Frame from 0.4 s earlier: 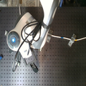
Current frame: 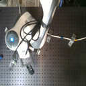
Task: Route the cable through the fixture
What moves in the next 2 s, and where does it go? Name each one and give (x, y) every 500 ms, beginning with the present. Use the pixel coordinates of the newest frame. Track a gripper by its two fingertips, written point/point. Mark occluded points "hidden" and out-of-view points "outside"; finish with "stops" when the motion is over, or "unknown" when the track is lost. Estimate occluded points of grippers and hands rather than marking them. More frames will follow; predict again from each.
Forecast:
robot's right gripper: (29, 45)/(28, 44) (27, 44)/(27, 43) (26, 44)/(27, 43) (26, 42)/(27, 42) (27, 42)/(27, 41)

